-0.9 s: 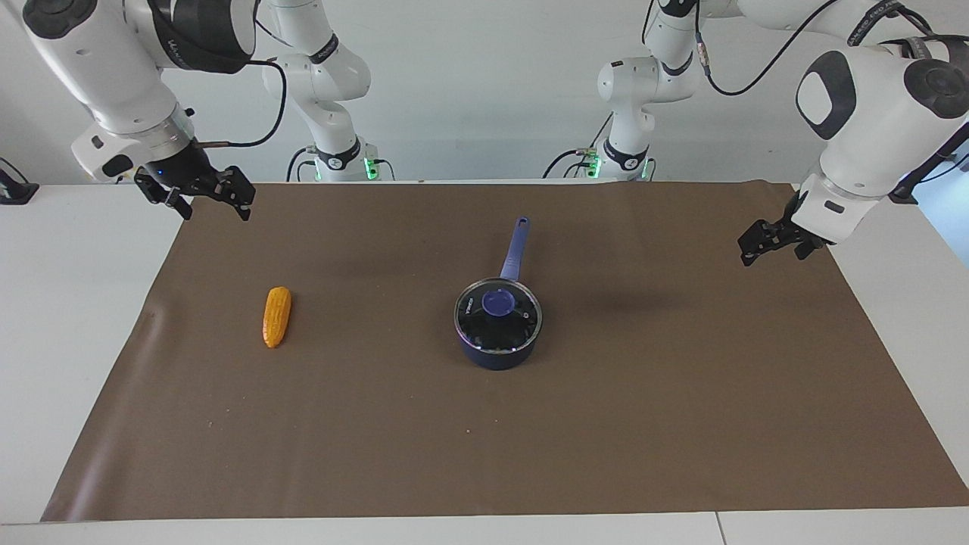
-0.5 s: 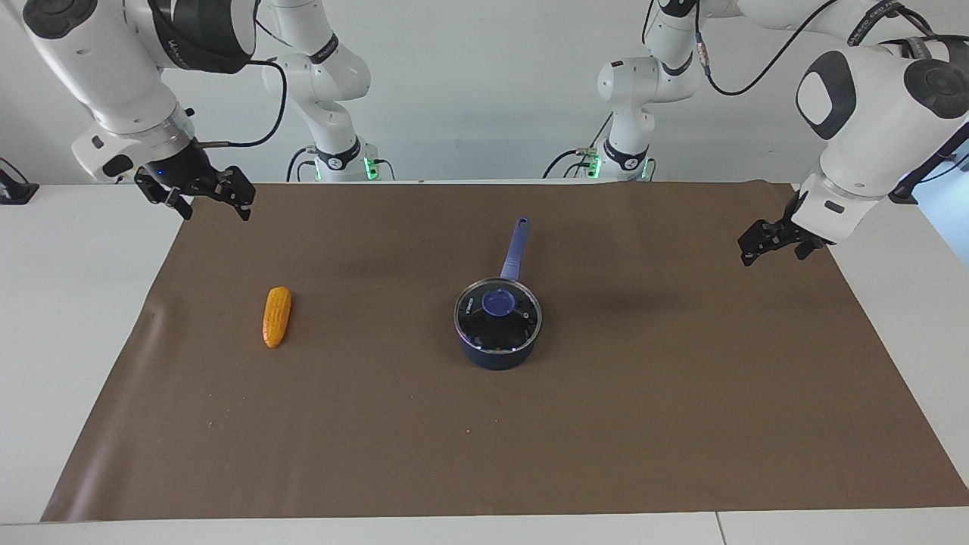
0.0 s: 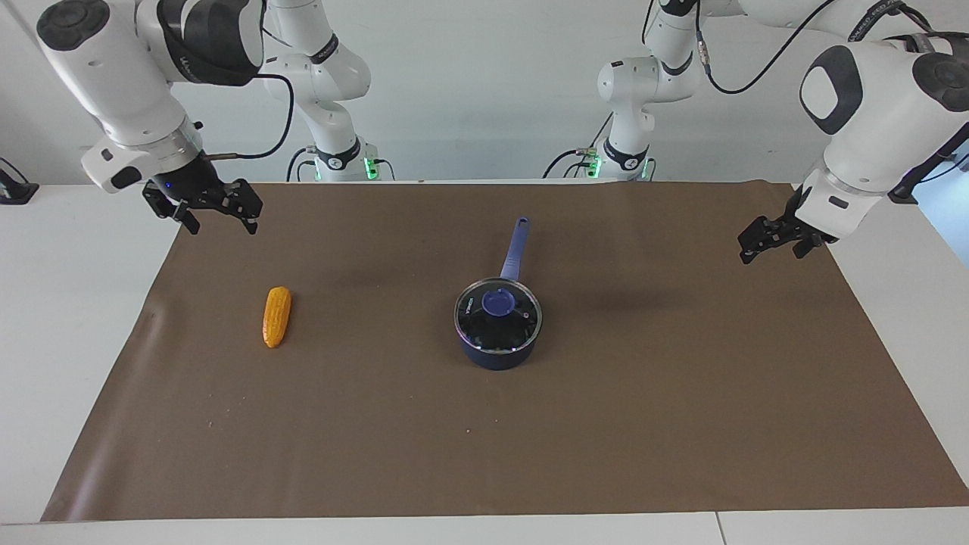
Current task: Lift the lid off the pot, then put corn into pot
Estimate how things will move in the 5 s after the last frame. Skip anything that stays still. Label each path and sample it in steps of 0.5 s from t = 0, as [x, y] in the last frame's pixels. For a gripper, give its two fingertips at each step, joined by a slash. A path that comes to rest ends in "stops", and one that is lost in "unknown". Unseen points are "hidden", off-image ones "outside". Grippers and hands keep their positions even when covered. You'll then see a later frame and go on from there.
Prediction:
yellow corn cob: [276, 316] [276, 316] [276, 316] [276, 316] [276, 312] [276, 298] [278, 291] [282, 288] [309, 290] [403, 295] [470, 312]
glass lid with blue knob: [498, 313] [498, 313] [498, 313] [498, 313] [498, 313] [498, 313] [498, 313] [498, 313] [519, 304] [673, 288] [730, 301]
robot's left gripper: [748, 260]/[797, 255] [739, 252]/[789, 248] [537, 273]/[583, 267] [458, 290]/[502, 286] [473, 294]/[518, 288] [471, 303]/[516, 296] [477, 311]/[517, 303] [482, 313]/[513, 307] [488, 306]/[519, 299] [657, 268]/[692, 263] [739, 301]/[769, 301]
robot's right gripper: [198, 231]/[252, 232] [238, 296]/[284, 297] [257, 306]/[299, 306] [260, 312]/[292, 311] [269, 305]/[286, 304] [268, 287]/[288, 284] [270, 274]/[291, 272] [272, 275]/[293, 274] [304, 277]/[324, 275] [381, 286]/[401, 285] [480, 310]/[499, 310]

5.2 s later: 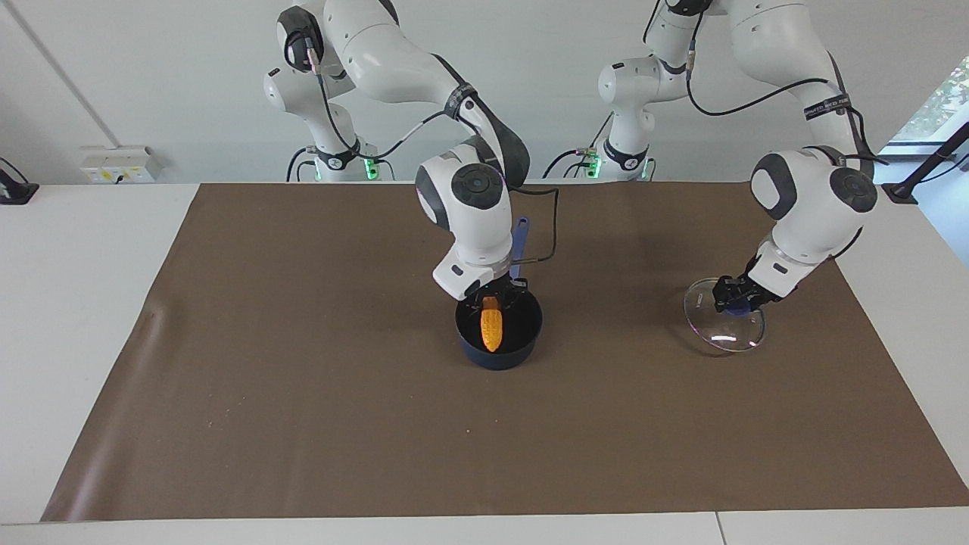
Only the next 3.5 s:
robot's left gripper: [720, 311]/[750, 310] [713, 313]/[741, 312] [712, 314]/[740, 313] [713, 312]/[753, 310] [748, 278]/[794, 274] [735, 229]/[782, 226] [732, 215]/[781, 213] [727, 213]/[776, 212]
robot's right gripper: [482, 314]/[501, 314] [479, 315]/[500, 316] [420, 304]/[468, 308] [225, 228]/[281, 231] [217, 224]/[271, 225] [206, 217]/[259, 218] [192, 216]/[245, 219] [193, 216]/[246, 219]

